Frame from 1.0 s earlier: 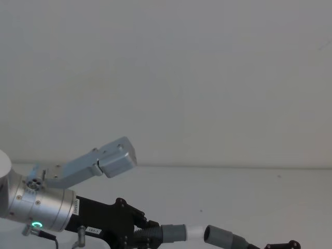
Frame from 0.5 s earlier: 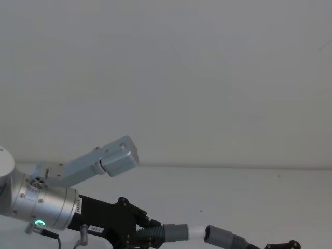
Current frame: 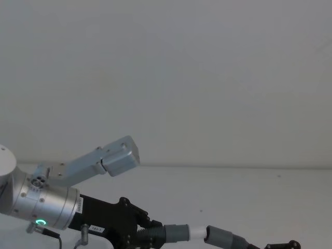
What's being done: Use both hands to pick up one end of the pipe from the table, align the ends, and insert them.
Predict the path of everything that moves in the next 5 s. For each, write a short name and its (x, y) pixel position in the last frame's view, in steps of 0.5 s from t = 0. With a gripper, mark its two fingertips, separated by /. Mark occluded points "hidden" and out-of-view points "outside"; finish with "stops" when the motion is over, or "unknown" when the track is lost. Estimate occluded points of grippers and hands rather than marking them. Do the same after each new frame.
gray hose with white connector: (168, 234) (168, 235) (168, 236) (169, 237) (172, 237) (172, 239) (169, 245) (168, 243) (169, 241) (168, 241) (165, 243)
gray hose with socket: (231, 242) (231, 242) (230, 242) (230, 243) (228, 245) (226, 247) (222, 248) hidden hidden hidden hidden
robot's left gripper: (161, 230)/(163, 242) (162, 232)/(164, 244) (162, 233)/(163, 245) (162, 232)/(163, 244) (166, 231)/(166, 243) (168, 235)/(168, 247) (161, 243)/outside (158, 238)/outside (162, 235)/(161, 247) (160, 236)/(159, 247) (158, 238)/outside

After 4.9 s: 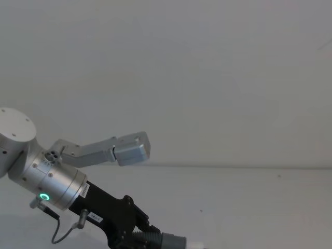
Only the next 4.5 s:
gray hose with white connector: (165, 242) (163, 244) (161, 245) (162, 244) (164, 244) (165, 244) (167, 245) (169, 245) stops
robot's left gripper: (158, 237)/(157, 248) (155, 239)/outside (153, 241)/outside (155, 240)/outside (157, 240)/outside (157, 240)/outside (160, 241)/outside (162, 241)/outside stops

